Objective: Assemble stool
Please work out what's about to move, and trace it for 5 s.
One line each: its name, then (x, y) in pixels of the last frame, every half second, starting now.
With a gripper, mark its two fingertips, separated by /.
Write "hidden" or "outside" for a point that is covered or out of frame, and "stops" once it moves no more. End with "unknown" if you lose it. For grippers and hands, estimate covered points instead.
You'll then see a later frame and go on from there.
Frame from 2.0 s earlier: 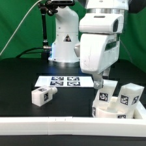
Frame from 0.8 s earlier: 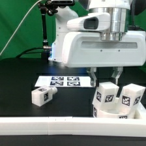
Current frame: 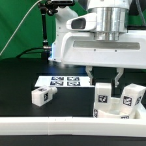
white stool leg: (103, 98) (102, 97) (101, 97) (100, 97) stops
white stool leg: (132, 100) (132, 99) (131, 99) (130, 101) (128, 104) stops
gripper: (96, 85)/(111, 86) (99, 84)/(112, 86) (101, 84)/(110, 86) (103, 84)/(107, 86) (105, 84)/(105, 87) (103, 80)/(107, 85) (97, 74)/(103, 78) (95, 75)/(103, 79) (73, 79)/(85, 84) (69, 81)/(87, 85) (57, 84)/(82, 87)

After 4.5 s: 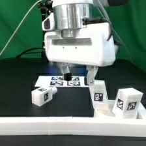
gripper: (69, 81)/(87, 85) (57, 84)/(82, 87) (32, 89)/(54, 91) (28, 89)/(50, 92) (17, 92)/(37, 96) (22, 93)/(41, 96) (27, 93)/(45, 96) (28, 92)/(46, 95) (28, 93)/(46, 96) (31, 96)/(46, 98) (34, 97)/(43, 98)

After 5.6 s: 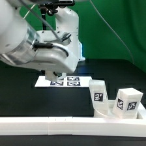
white stool leg: (127, 104) (127, 104) (127, 104) (127, 104) (128, 104) (125, 103) (123, 103) stops
white stool leg: (56, 73) (53, 77) (61, 75) (71, 75) (82, 77) (94, 76) (110, 76) (123, 75) (133, 76) (130, 78) (130, 77)
round white stool seat: (115, 112) (115, 112) (115, 112) (115, 112) (115, 111) (113, 111) stops
gripper: (45, 75)/(55, 76) (44, 78)/(54, 79) (56, 68)/(67, 69) (61, 70)/(73, 70) (68, 70)/(81, 70) (94, 67)/(107, 67) (101, 68)/(114, 68) (118, 66)/(132, 66) (128, 67)/(141, 67) (126, 69)/(139, 69) (128, 67)/(141, 68)

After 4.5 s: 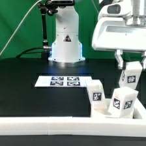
white stool leg: (130, 78) (130, 77) (129, 76) (129, 76) (128, 80) (127, 80) (126, 80) (125, 81) (124, 82) (124, 83) (123, 85)
gripper: (126, 69)/(139, 69) (128, 67)/(141, 68) (126, 67)/(139, 68) (125, 67)/(138, 69) (126, 71)/(138, 72) (122, 70)/(134, 72) (124, 70)/(136, 72) (120, 73)/(132, 74) (120, 72)/(132, 74) (121, 74)/(133, 76) (121, 77)/(132, 79)

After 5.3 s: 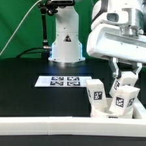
gripper: (121, 77)/(132, 79) (117, 77)/(136, 80) (118, 70)/(140, 74) (119, 66)/(142, 69) (119, 68)/(142, 70) (120, 66)/(143, 68) (121, 66)/(138, 67) (122, 67)/(130, 67) (123, 68)/(120, 67) (125, 74)/(116, 72) (123, 76)/(117, 74)

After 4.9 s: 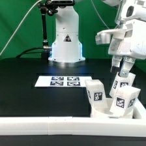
white stool leg: (96, 95) (97, 95) (94, 98) (90, 94) (86, 91) (84, 88) (86, 86) (90, 86) (93, 86) stops
white stool leg: (125, 102) (125, 102) (124, 103) (113, 101) (102, 99) (88, 96) (77, 95) (75, 93) (75, 93) (77, 94) (78, 94)
white stool leg: (122, 87) (123, 88) (119, 88) (117, 88) (115, 88) (109, 88) (101, 89) (98, 89) (97, 90) (99, 90) (99, 89)
round white stool seat: (112, 111) (112, 111) (110, 112) (104, 111) (99, 109) (92, 108) (88, 108) (89, 107) (90, 108) (92, 108) (92, 108)
gripper: (123, 76)/(116, 73) (122, 76)/(119, 75) (117, 76)/(115, 75) (111, 76)/(116, 77) (108, 76)/(117, 77) (103, 75)/(116, 77) (98, 76)/(111, 78) (96, 76)/(108, 78) (96, 77)/(104, 79) (99, 77)/(109, 79) (105, 70)/(120, 72)

